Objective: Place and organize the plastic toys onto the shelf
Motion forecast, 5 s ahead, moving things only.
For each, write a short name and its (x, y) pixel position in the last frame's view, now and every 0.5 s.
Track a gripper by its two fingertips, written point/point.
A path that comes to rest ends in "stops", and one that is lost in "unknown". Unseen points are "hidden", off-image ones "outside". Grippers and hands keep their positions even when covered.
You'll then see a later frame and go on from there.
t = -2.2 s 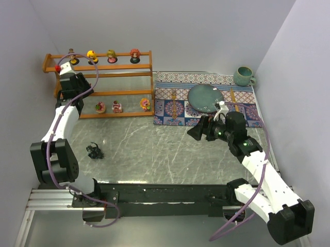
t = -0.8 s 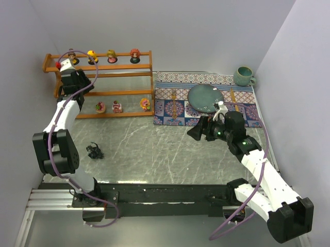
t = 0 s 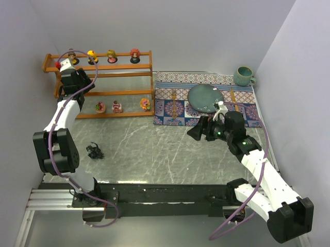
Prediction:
black winged dragon toy: (95, 151) (95, 151) (95, 151) (95, 151) (95, 151) hidden hidden hidden hidden (158, 145) (166, 150)
robot's left gripper: (81, 87)/(91, 82) (78, 89)/(91, 81) (71, 97)/(86, 87) (81, 144)/(93, 130) (91, 153)/(101, 139) (107, 151)/(117, 141) (108, 151)/(118, 142) (110, 149)/(113, 146) (120, 145)/(124, 143) (148, 147)/(152, 149) (160, 153)/(163, 157)
robot's right gripper: (188, 132)/(200, 131) (188, 132)/(200, 131) (188, 132)/(201, 131) (183, 137)/(195, 135) (181, 141)/(193, 138) (178, 142)/(190, 139) (177, 143)/(189, 140) (176, 145)/(188, 141) (173, 146)/(185, 142) (170, 141)/(182, 140) (167, 140)/(178, 142)

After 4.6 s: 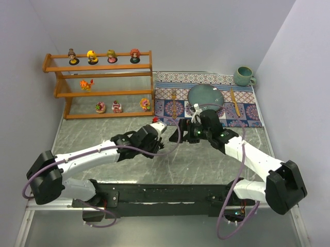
black winged dragon toy: (158, 145) (167, 150) (171, 149) (173, 145) (176, 132) (179, 126) (180, 126) (180, 125) (175, 122) (159, 114) hidden
robot's left gripper: (152, 149)/(156, 152) (161, 153)/(164, 157) (165, 152)/(167, 156) (159, 141)/(169, 152) (153, 129)/(168, 140) (164, 122)/(178, 135) (172, 119)/(185, 133) (179, 123)/(184, 130) (176, 122)/(182, 129) (155, 111)/(163, 113) (126, 98)/(135, 97)
robot's right gripper: (170, 139)/(181, 139) (166, 140)/(176, 142) (165, 145)/(170, 146) (166, 140)/(170, 142) (176, 125)/(177, 129) (181, 120)/(180, 124) (182, 120)/(180, 124) (182, 119)/(181, 124) (182, 119)/(181, 127) (184, 119)/(189, 125) (188, 126)/(197, 128)

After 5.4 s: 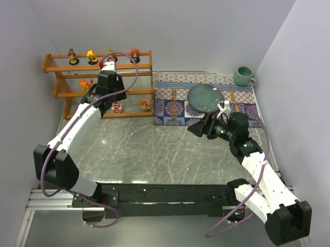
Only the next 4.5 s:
robot's left gripper: (115, 94)/(123, 93) (111, 91)/(119, 89) (111, 87)/(119, 86) (110, 86)/(118, 85) (110, 86)/(119, 85) (108, 86)/(122, 85) (103, 92)/(121, 90) (75, 109)/(95, 102) (49, 135)/(69, 125) (47, 146)/(65, 133)
robot's right gripper: (188, 128)/(198, 129) (189, 128)/(200, 128) (190, 128)/(201, 129) (190, 128)/(201, 129) (190, 128)/(201, 129) (190, 128)/(201, 130) (190, 128)/(201, 130) (206, 118)/(222, 119) (227, 117)/(248, 120) (229, 121)/(250, 124)

